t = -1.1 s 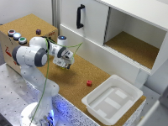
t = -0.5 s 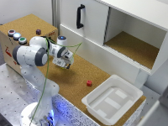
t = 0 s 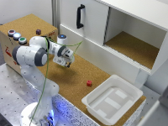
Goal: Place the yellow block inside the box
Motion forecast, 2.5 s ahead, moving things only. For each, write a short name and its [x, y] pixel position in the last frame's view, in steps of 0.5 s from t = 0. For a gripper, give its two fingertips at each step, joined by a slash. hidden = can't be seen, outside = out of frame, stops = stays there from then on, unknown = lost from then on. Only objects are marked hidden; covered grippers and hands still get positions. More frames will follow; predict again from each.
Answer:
yellow block: [64, 65] [70, 62] [85, 68] [100, 81] [111, 90] hidden
gripper: [66, 63]/[63, 62] [72, 59]/[69, 58] [87, 65]/[84, 64] [104, 77]/[100, 76] [114, 87]/[111, 86] [118, 95]/[115, 93]

